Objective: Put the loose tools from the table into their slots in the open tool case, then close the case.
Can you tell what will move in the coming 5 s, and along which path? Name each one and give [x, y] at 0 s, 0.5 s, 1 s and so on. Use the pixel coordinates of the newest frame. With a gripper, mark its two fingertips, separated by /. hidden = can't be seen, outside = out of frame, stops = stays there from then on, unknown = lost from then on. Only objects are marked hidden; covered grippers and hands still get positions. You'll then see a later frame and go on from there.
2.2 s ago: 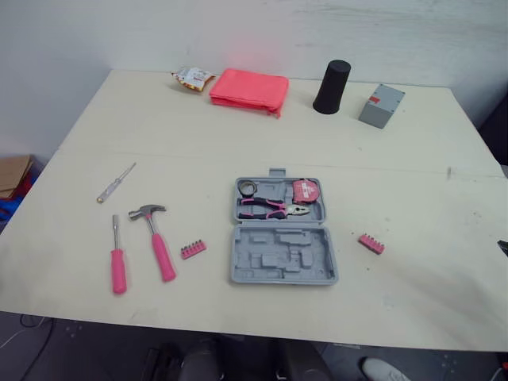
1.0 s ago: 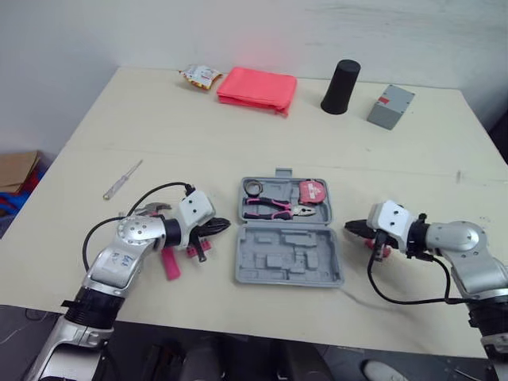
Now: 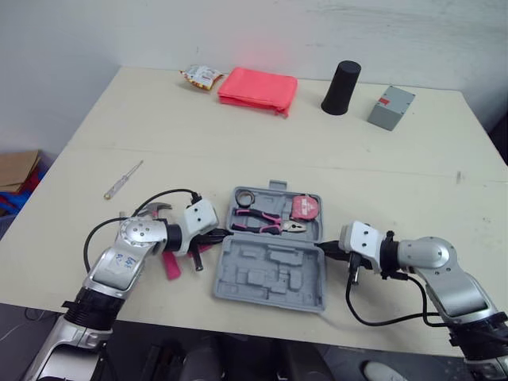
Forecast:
clear tester screwdriver: [122, 181] [123, 181] [119, 182] [119, 181] [120, 179] [136, 164] [152, 149] [199, 175] [263, 238] [273, 253] [271, 249]
left gripper: [233, 233]/[230, 236] [142, 211]/[150, 225] outside outside [94, 179]/[122, 190] [114, 167]/[134, 176] [135, 154]/[145, 162] [182, 174]/[184, 183] [244, 229]/[242, 238] [258, 246]/[257, 253] [255, 243]/[255, 249]
right gripper: [314, 244]/[318, 248] [402, 227]/[395, 245] [490, 231]/[468, 260] [450, 212]/[425, 246] [379, 183]/[353, 221] [365, 189]/[343, 231] [352, 196]/[332, 240] [349, 201]/[331, 247] [355, 204]/[336, 249] [357, 211]/[338, 256] [369, 228]/[350, 273]

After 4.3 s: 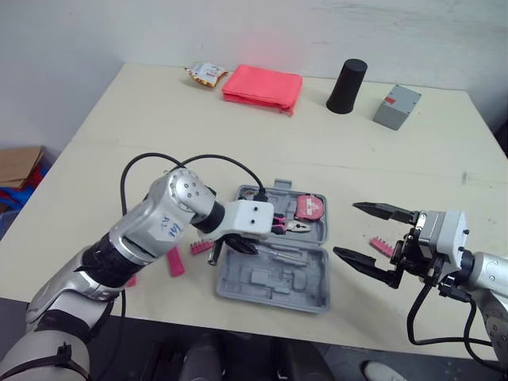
left gripper: [259, 248]/[258, 254] [256, 244]/[256, 250] [254, 241]/[253, 247] [263, 241]/[262, 246] [273, 240]/[271, 245] [277, 245]/[275, 250] [280, 248]/[277, 253] [219, 208]/[224, 230] [41, 225]/[58, 241] [17, 228]/[39, 242] [91, 217]/[130, 227]
right gripper: [352, 204]/[333, 249] [364, 221]/[345, 266] [375, 239]/[357, 283] [376, 240]/[358, 284] [376, 242]/[359, 286] [378, 241]/[359, 283] [377, 239]/[357, 281] [430, 237]/[405, 277] [495, 241]/[465, 276] [469, 232]/[441, 266] [375, 218]/[362, 262]

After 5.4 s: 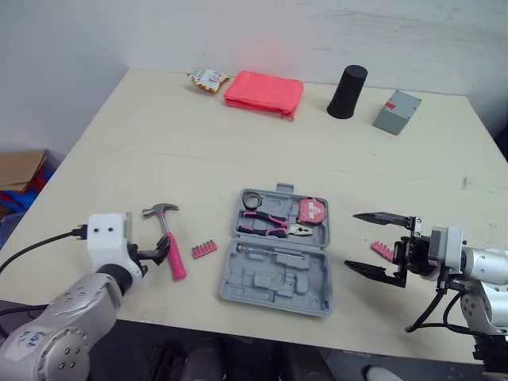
pink-handled hammer: [169, 240] [171, 239] [169, 229] [207, 207] [265, 236] [284, 266] [281, 269] stops
left gripper: [127, 236]/[168, 237] [155, 245]/[185, 243] [159, 239]/[177, 238] [198, 212]/[206, 220] [249, 234]/[254, 247] [266, 262]/[270, 273] [271, 259]/[271, 274] [287, 244]/[283, 268] [286, 261]/[284, 266] [288, 266]/[285, 271] [239, 264]/[244, 271]
right gripper: [352, 215]/[344, 262] [342, 215]/[334, 264] [341, 222]/[333, 270] [361, 228]/[349, 275] [382, 243]/[366, 290] [382, 247]/[364, 295] [376, 243]/[357, 291] [377, 245]/[358, 291] [381, 249]/[361, 294] [382, 252]/[362, 296] [406, 253]/[385, 295]

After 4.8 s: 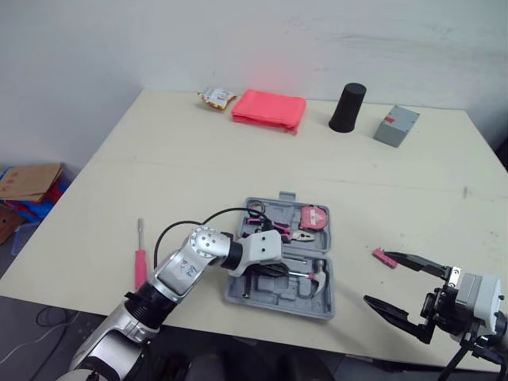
pink bit holder: hidden hidden [206, 255] [202, 255] [201, 255] [204, 252] [207, 248] [213, 245] [231, 263] [240, 277] [243, 278]
left gripper: [289, 269]/[287, 274] [164, 256]/[181, 267] [39, 242]/[75, 259] [58, 236]/[91, 261] [161, 230]/[179, 263] [189, 243]/[202, 268] [199, 244]/[206, 259] [207, 241]/[211, 253] [225, 254]/[226, 270] [235, 268]/[232, 282] [238, 272]/[235, 284]
right gripper: [383, 253]/[364, 298] [440, 252]/[417, 292] [497, 250]/[470, 286] [467, 228]/[446, 265] [389, 219]/[372, 262] [363, 229]/[348, 273] [355, 230]/[342, 276] [355, 240]/[342, 287] [359, 253]/[348, 301] [360, 256]/[349, 304] [358, 251]/[346, 299]

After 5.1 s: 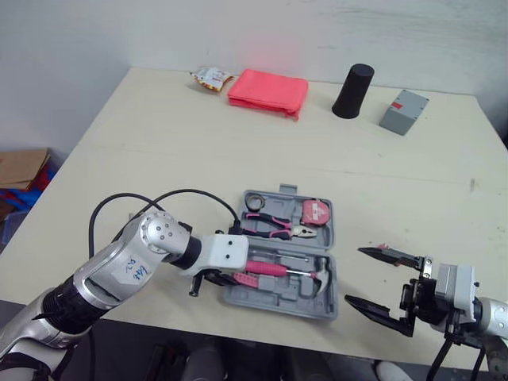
left gripper: [240, 273]/[237, 284] [243, 261]/[243, 280] [236, 266]/[233, 270] [240, 269]/[238, 273] [243, 273]/[241, 278] [247, 278]/[244, 283] [191, 271]/[200, 276] [35, 247]/[72, 257] [98, 220]/[126, 246] [199, 204]/[210, 245] [222, 225]/[225, 273]
right gripper: [357, 249]/[344, 297] [356, 240]/[341, 287] [356, 247]/[344, 293] [360, 254]/[347, 300] [362, 255]/[349, 301] [363, 252]/[350, 298] [364, 252]/[351, 297] outside outside [404, 240]/[383, 267] [396, 245]/[379, 272]

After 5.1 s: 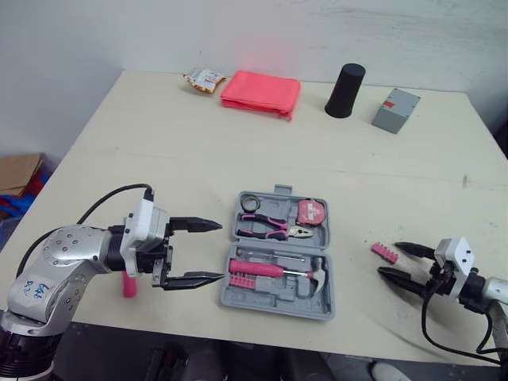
pink bit holder: [385, 253] [381, 248] [327, 261] [294, 281] [286, 284] [282, 285] [279, 285] [279, 284] stops
left gripper: [223, 227]/[225, 275] [226, 231]/[227, 282] [235, 240]/[230, 292] [235, 249]/[232, 300] [232, 251]/[229, 302] [228, 253]/[226, 303] [224, 253]/[224, 302] [221, 247]/[223, 295] [219, 246]/[222, 294] outside outside
right gripper: [394, 244]/[378, 270] [385, 244]/[377, 257] [330, 255]/[328, 271] [295, 274]/[295, 290] [289, 276]/[291, 298] [287, 276]/[290, 306] [284, 271]/[289, 304] [284, 278]/[286, 291] [282, 281]/[282, 286] [340, 269]/[333, 281] [430, 253]/[410, 276]

